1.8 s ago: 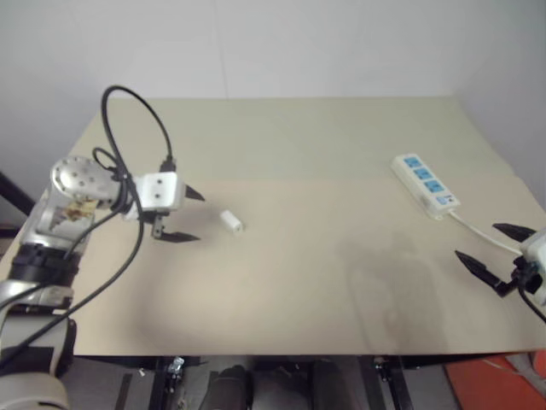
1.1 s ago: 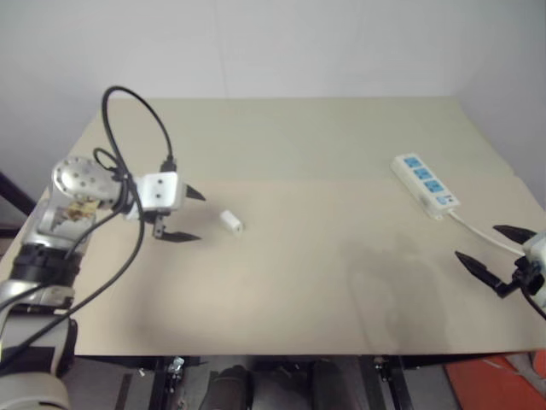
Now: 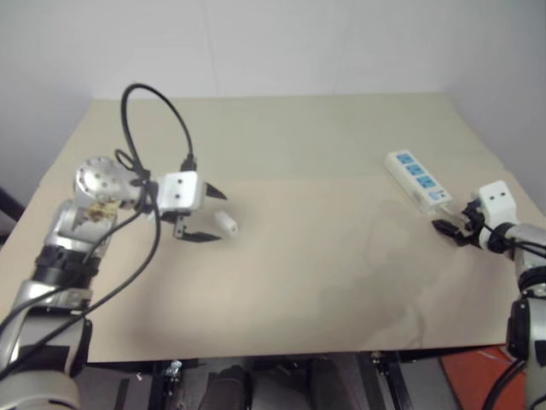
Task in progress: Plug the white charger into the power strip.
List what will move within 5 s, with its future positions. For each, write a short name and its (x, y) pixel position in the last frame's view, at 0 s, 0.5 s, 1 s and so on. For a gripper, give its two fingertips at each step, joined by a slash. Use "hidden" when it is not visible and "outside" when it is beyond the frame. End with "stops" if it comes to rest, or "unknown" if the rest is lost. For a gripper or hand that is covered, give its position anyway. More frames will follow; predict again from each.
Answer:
white power strip: (417, 184) (410, 183) (384, 197) (353, 221) (355, 224) (354, 224) (354, 224) (353, 224) (342, 238) (319, 257) (307, 266)
left gripper: (223, 238)/(228, 199) (222, 239)/(227, 200) (223, 239)/(228, 200) (225, 239)/(231, 200) (227, 237)/(232, 199) (228, 237)/(233, 199) (229, 237)/(234, 199) (229, 239)/(235, 200) (236, 223)/(240, 183) (232, 214)/(247, 178) (221, 225)/(249, 197)
right gripper: (432, 222)/(462, 211) (427, 223)/(442, 217) (414, 235)/(420, 232) (395, 257)/(403, 247) (384, 267)/(404, 242) (373, 258)/(396, 237) (362, 249)/(388, 233) (354, 243)/(382, 229) (348, 260)/(374, 243) (337, 280)/(353, 254) (330, 288)/(341, 257)

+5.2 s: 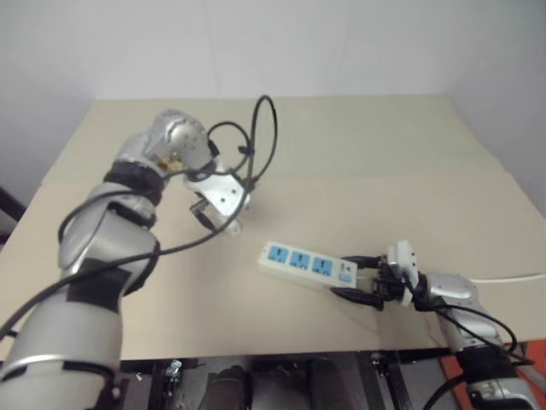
white charger: (228, 222) hidden hidden hidden hidden (271, 197) (290, 212) (305, 243) (314, 256) stops
left gripper: (218, 233)/(248, 208) (220, 239)/(250, 216) (221, 241)/(251, 219) (220, 242)/(250, 219) (226, 236)/(241, 224) (265, 214)/(275, 203) (300, 211)/(304, 199) (317, 241)/(320, 228) (325, 256)/(328, 243) stops

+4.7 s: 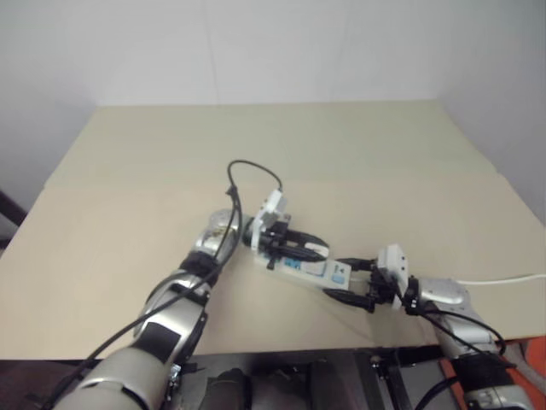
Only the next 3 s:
white charger: (316, 259) (317, 260) (318, 262) (316, 267) (315, 271) stops
left gripper: (327, 259)/(329, 247) (329, 259)/(331, 247) (330, 262)/(333, 250) (328, 270)/(332, 258) (326, 275)/(330, 262) (316, 281)/(322, 258) (305, 287)/(313, 253)

